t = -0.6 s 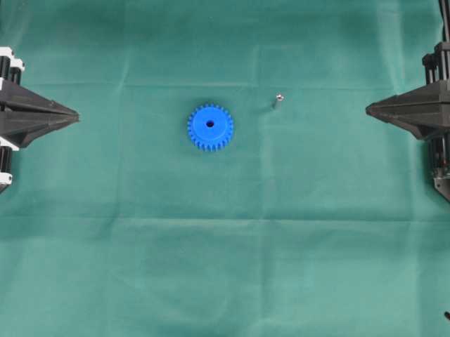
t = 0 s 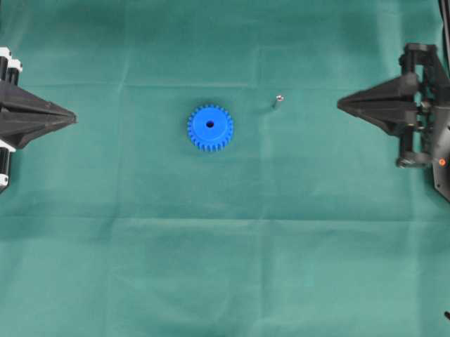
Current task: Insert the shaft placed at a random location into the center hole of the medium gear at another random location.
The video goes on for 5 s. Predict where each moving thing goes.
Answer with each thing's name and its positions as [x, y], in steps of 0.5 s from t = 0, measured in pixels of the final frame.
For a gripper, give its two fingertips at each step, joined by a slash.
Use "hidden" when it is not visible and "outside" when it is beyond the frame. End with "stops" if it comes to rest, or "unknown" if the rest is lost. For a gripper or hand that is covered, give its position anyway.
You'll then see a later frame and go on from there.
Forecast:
small metal shaft: [278, 101] [278, 101] [278, 101] [278, 101] [276, 97] [273, 92] [272, 89] [262, 93] [239, 105] [225, 109] [212, 114]
robot's right gripper: [332, 106]/[333, 96] [290, 115]/[298, 78] [275, 112]/[284, 79] [268, 111]/[277, 83] [272, 100]/[273, 95] [269, 95]/[271, 90] [266, 85]/[268, 79] [263, 89]/[264, 83] [231, 103]/[232, 97] [203, 111]/[204, 105] [201, 112]/[202, 106]

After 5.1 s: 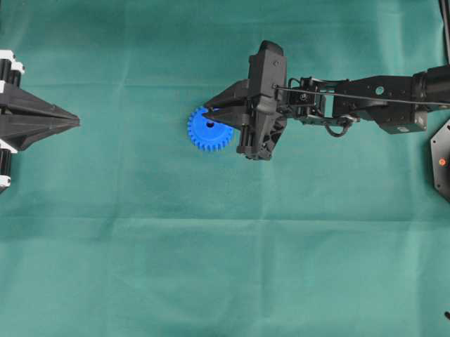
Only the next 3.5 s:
small metal shaft: [210, 114] hidden hidden hidden hidden [210, 124] stops
robot's right gripper: [201, 113]/[202, 106] [200, 116]/[201, 110] [200, 119]/[201, 113] [202, 123]/[203, 117] [201, 130]/[204, 111] [199, 139]/[205, 102] [194, 129]/[200, 89] [211, 129]/[217, 89]

